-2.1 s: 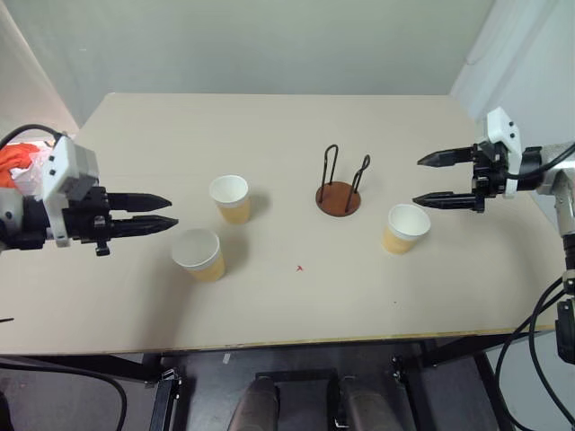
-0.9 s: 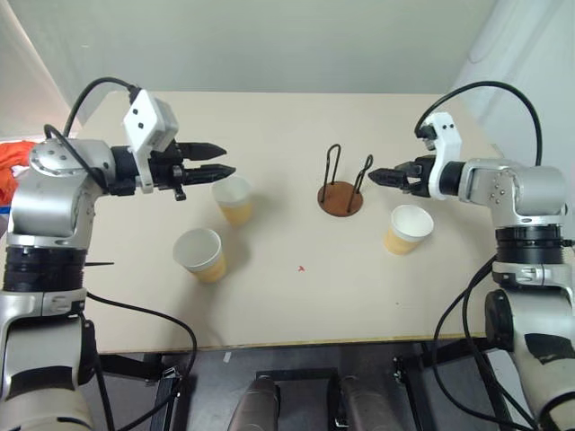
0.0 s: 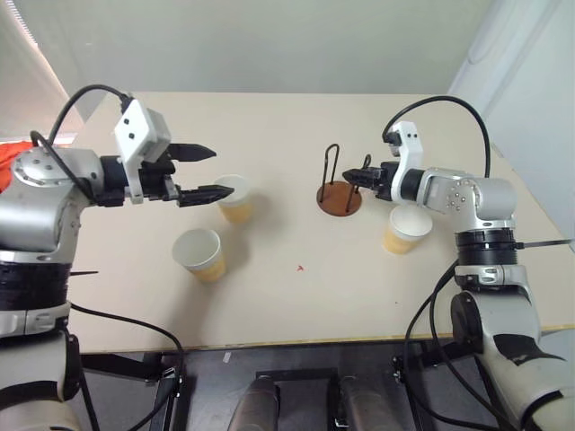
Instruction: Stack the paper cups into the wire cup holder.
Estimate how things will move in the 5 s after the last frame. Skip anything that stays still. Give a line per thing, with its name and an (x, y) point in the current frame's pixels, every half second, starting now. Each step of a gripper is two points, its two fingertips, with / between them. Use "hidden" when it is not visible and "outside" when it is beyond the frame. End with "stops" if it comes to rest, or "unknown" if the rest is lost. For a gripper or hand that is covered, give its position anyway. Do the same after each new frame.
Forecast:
wire cup holder with wooden base: (341, 186) (337, 189) (300, 238) (294, 249) stops
white and tan paper cup: (405, 228) (405, 228) (405, 228) (405, 228) (405, 228) (405, 228) (405, 228) (381, 223) (301, 194) (299, 206) (286, 238)
left gripper: (217, 154)/(234, 189) (216, 154)/(233, 190) (227, 192)/(235, 230) (223, 218)/(226, 258) (226, 209)/(228, 251) (243, 172)/(243, 220) (242, 176)/(241, 224) (228, 180)/(230, 226) (212, 186)/(215, 232) (194, 198)/(195, 246) (190, 205)/(188, 253)
right gripper: (345, 172)/(341, 175) (349, 177)/(347, 179) (318, 224)/(315, 227) (317, 241)/(312, 248) (340, 233)/(327, 253) (411, 193)/(393, 231) (402, 224)/(393, 245) (382, 223)/(375, 234) (309, 195)/(301, 211) (306, 205)/(302, 220) (298, 205)/(302, 232)

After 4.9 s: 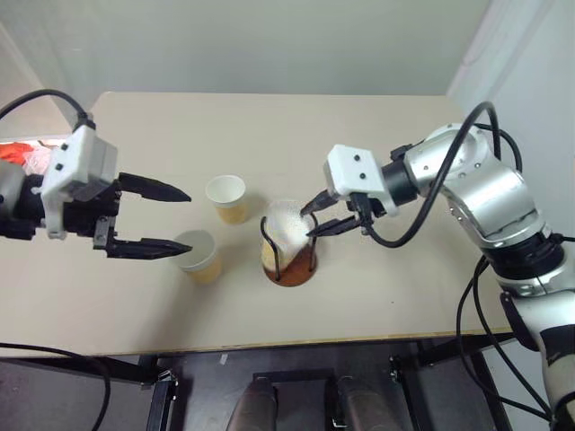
wire cup holder with wooden base: (290, 251) (290, 251) (290, 251) (290, 251) (292, 251) (295, 252) (297, 253) (301, 253) (304, 253) (307, 254) (310, 254)
white and tan paper cup: (286, 236) (289, 246) (289, 246) (289, 246) (292, 246) (295, 247) (297, 247) (301, 247) (304, 248) (307, 248) (312, 249)
white and tan paper cup: (199, 255) (199, 255) (198, 256) (198, 258) (227, 239) (265, 216) (296, 199) (299, 209) (301, 218) (307, 227) (313, 240)
white and tan paper cup: (227, 198) (227, 198) (227, 198) (227, 198) (230, 198) (233, 198) (235, 198) (240, 198) (244, 198) (247, 198) (250, 198)
left gripper: (192, 199)/(193, 248) (181, 229)/(170, 276) (186, 248)/(181, 275) (191, 268)/(191, 275) (218, 248)/(218, 255) (253, 223)/(253, 231) (281, 207)/(280, 215) (284, 213)/(282, 221) (286, 219)/(284, 226) (273, 198)/(268, 215) (243, 165)/(237, 198)
right gripper: (300, 213)/(305, 234) (289, 176)/(288, 224) (297, 171)/(292, 218) (305, 166)/(296, 211) (354, 162)/(342, 207) (408, 161)/(392, 208) (456, 160)/(438, 207) (457, 165)/(436, 211) (457, 170)/(434, 215) (450, 169)/(427, 213) (442, 162)/(420, 207)

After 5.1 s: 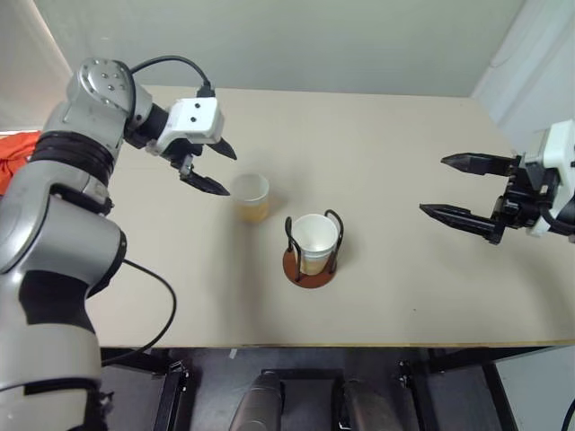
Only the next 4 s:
white and tan paper cup: (251, 198) (248, 197) (244, 193) (280, 189) (314, 198) (310, 212) (316, 237) (305, 238) (305, 235)
left gripper: (237, 159)/(231, 195) (244, 187)/(238, 213) (242, 196)/(243, 205) (272, 191)/(274, 203) (299, 200)/(300, 215) (297, 210)/(292, 225) (295, 210)/(276, 233) (229, 192)/(225, 224) (150, 220)/(162, 249)
right gripper: (440, 161)/(419, 206) (441, 166)/(419, 211) (444, 165)/(422, 211) (456, 170)/(433, 216) (465, 172)/(441, 221) (458, 162)/(432, 218) (452, 164)/(428, 217) (421, 168)/(405, 212) (401, 163)/(393, 202)

